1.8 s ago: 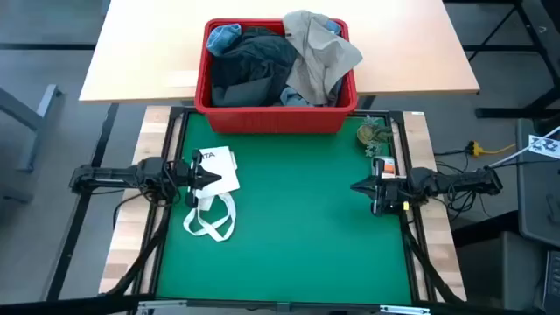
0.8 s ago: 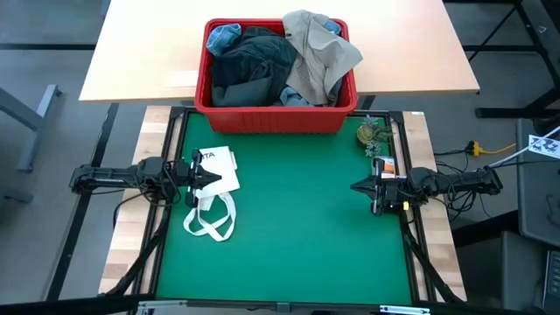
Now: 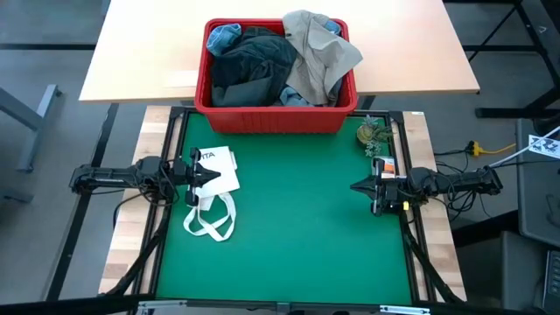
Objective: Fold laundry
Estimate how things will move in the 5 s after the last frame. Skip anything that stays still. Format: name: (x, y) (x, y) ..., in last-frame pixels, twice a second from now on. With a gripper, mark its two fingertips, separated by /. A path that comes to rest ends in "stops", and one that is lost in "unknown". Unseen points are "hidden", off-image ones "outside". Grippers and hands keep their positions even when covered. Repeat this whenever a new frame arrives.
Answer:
left gripper: (220, 175)/(220, 174) (219, 167)/(219, 164) (215, 166)/(215, 155) (211, 153)/(209, 142) (221, 132)/(217, 120) (246, 101)/(237, 92) (254, 93)/(245, 82) (256, 92)/(247, 79) (255, 95)/(247, 83) (254, 96)/(247, 87) (250, 92)/(248, 90)

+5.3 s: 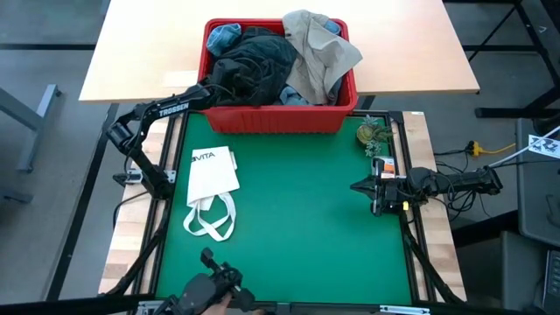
dark blue jeans: (252, 68) (255, 67) (269, 66) (282, 66) (291, 67) (296, 68) (303, 73) (303, 73) (302, 74) (302, 75) (303, 80)
left gripper: (250, 90)/(248, 88) (262, 66)/(261, 64) (277, 43)/(277, 40) (285, 39)/(285, 37) (291, 44)/(291, 41) (291, 40)/(291, 38) (292, 45)/(292, 42) (292, 45)/(292, 42) (292, 45)/(292, 42) (292, 46)/(292, 44) (293, 51)/(293, 48)
right gripper: (351, 187)/(351, 186) (351, 187)/(351, 186) (351, 184)/(351, 182) (356, 174)/(359, 168) (365, 161)/(372, 150) (367, 160)/(374, 149) (374, 151)/(387, 140) (350, 144)/(360, 131) (331, 135)/(342, 121) (322, 123)/(335, 112) (321, 123)/(329, 116)

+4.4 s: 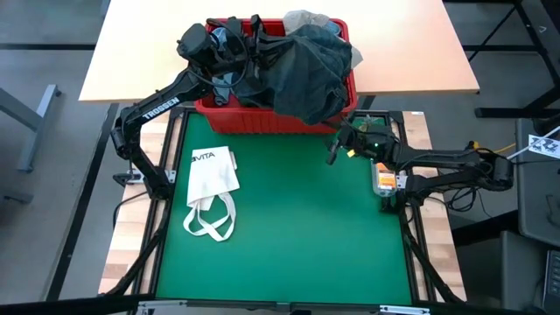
dark blue jeans: (302, 74) (303, 79) (303, 84) (308, 91) (319, 108) (320, 134) (316, 147) (313, 153) (311, 158) (309, 161) (309, 164)
left gripper: (292, 45)/(292, 43) (293, 50)/(293, 47) (294, 54)/(294, 52) (295, 61)/(295, 58) (293, 88)/(294, 85) (295, 135)/(295, 133) (294, 171)/(295, 169) (300, 190)/(301, 188) (307, 205)/(308, 202) (310, 213)/(311, 211) (308, 216)/(309, 213)
right gripper: (322, 123)/(336, 111) (321, 123)/(330, 115) (320, 123)/(324, 119) (346, 123)/(347, 120) (388, 126)/(389, 124) (393, 152)/(393, 150) (395, 174)/(394, 171) (394, 184)/(393, 181) (391, 191)/(390, 188) (383, 192)/(383, 190) (376, 191)/(375, 189)

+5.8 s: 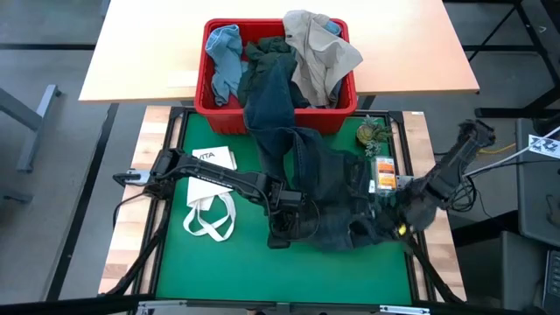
dark blue jeans: (313, 173) (317, 183) (318, 187) (318, 187) (318, 187) (319, 187) (320, 186) (321, 183) (318, 187) stops
left gripper: (306, 220)/(307, 217) (306, 229)/(307, 226) (304, 236)/(310, 229) (302, 233)/(312, 219) (297, 216)/(304, 201) (292, 202)/(296, 186) (293, 197)/(296, 185) (295, 191)/(297, 185) (294, 213)/(297, 206) (293, 221)/(296, 212) (293, 205)/(296, 194)
right gripper: (369, 225)/(367, 222) (382, 250)/(381, 247) (388, 258)/(386, 255) (388, 258)/(387, 255) (388, 258)/(387, 255) (389, 257)/(388, 254) (393, 253)/(392, 247) (390, 256)/(393, 242) (387, 255)/(390, 239) (381, 243)/(383, 228) (370, 217)/(372, 202)

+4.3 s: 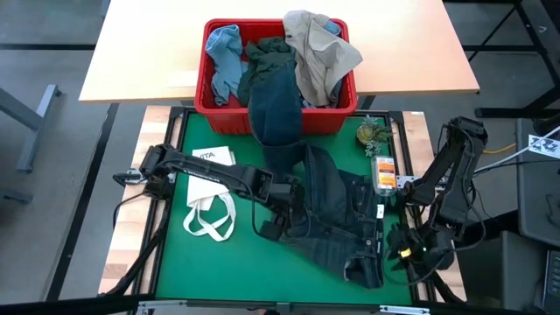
left gripper: (293, 227)/(297, 219) (293, 211)/(296, 201) (292, 196)/(295, 184) (291, 188)/(294, 174) (288, 188)/(291, 174) (281, 176)/(283, 161) (275, 158)/(275, 143) (269, 123)/(263, 108) (260, 105)/(255, 92) (263, 101)/(257, 88) (265, 99)/(259, 89)
right gripper: (385, 254)/(388, 238) (374, 227)/(376, 212) (363, 201)/(365, 186) (356, 186)/(357, 172) (355, 188)/(356, 176) (356, 182)/(357, 176) (358, 176)/(358, 173) (364, 166)/(364, 164) (366, 177)/(366, 174) stops

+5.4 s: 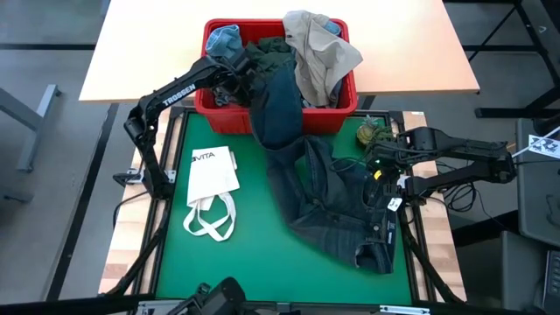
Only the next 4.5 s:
dark blue jeans: (322, 183) (322, 182) (319, 179) (312, 182) (307, 183) (304, 184) (303, 186) stops
left gripper: (265, 95)/(261, 88) (265, 90)/(263, 86) (250, 79)/(249, 77) (230, 105)/(229, 102) (223, 123)/(222, 120) (224, 128)/(223, 125) (226, 139)/(226, 130) (240, 170)/(242, 156) (263, 194)/(269, 179) (272, 147)/(271, 133)

